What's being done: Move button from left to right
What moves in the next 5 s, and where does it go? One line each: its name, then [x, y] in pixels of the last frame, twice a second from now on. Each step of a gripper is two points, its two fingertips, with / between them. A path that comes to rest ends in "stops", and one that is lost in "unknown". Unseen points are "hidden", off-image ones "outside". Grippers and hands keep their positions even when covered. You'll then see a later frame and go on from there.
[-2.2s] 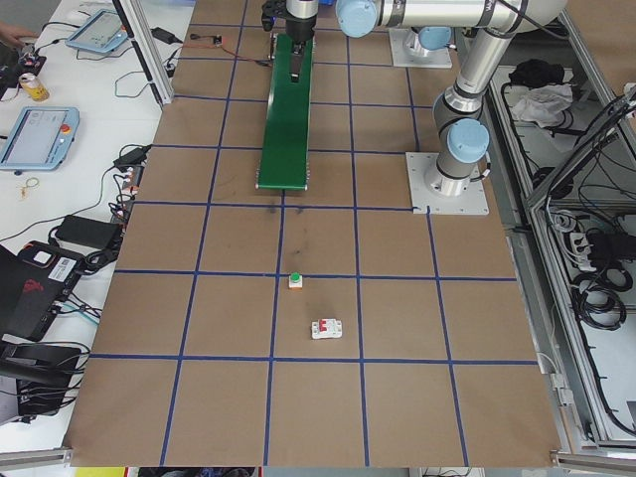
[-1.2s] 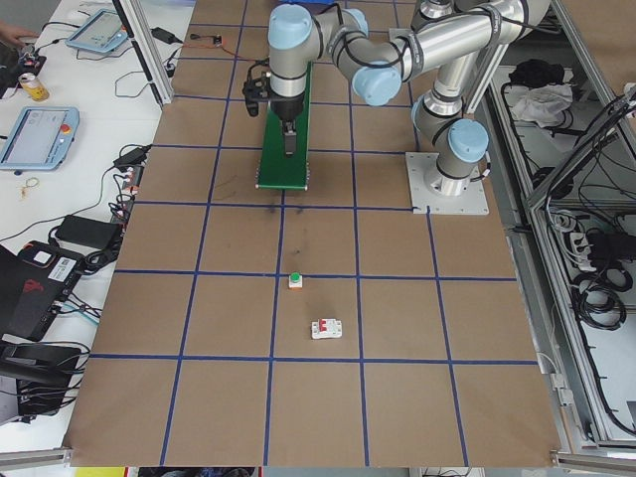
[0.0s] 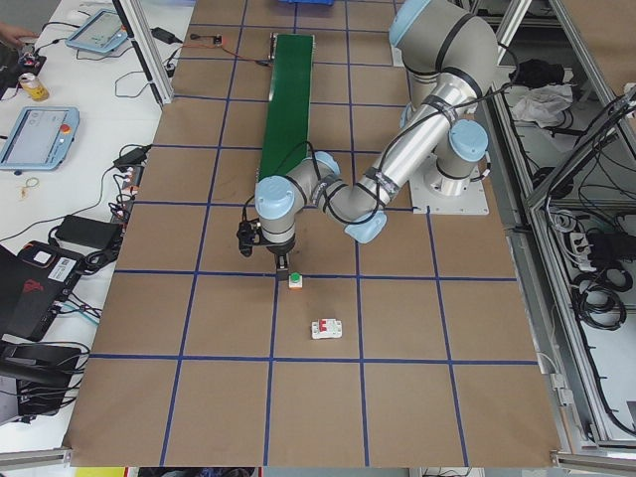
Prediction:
green push button with white base: [295, 281] [295, 281] [295, 281] [288, 262] [275, 225] [262, 188] [262, 172] [271, 171] [278, 167] [280, 158] [281, 145]
right gripper: [282, 279]/[282, 268] [288, 295]/[288, 283] [292, 299]/[292, 287] [287, 275]/[288, 264] [275, 235]/[275, 227] [262, 196]/[263, 189] [262, 179]/[263, 173] [270, 180]/[271, 174] [280, 169]/[281, 163] [291, 141]/[291, 133] [299, 120]/[299, 113]

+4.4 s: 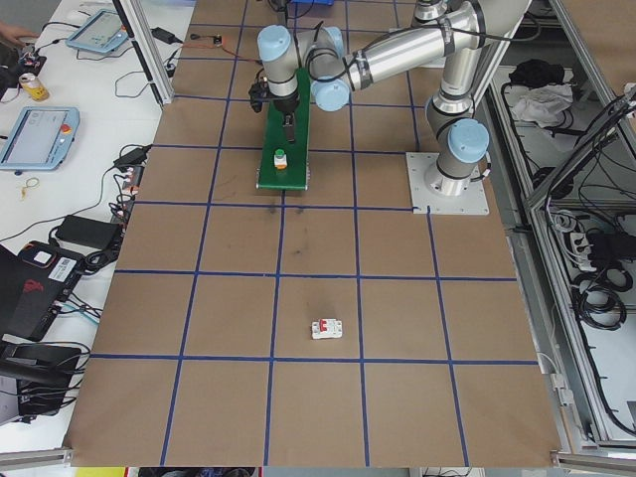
green push button with white base: [280, 159] [281, 147] [282, 135] [284, 124] [285, 115] [285, 106] [286, 99] [287, 91] [288, 83] [289, 74] hidden
right gripper: [290, 143]/[290, 135] [298, 122]/[298, 115] [305, 102]/[305, 95] stops

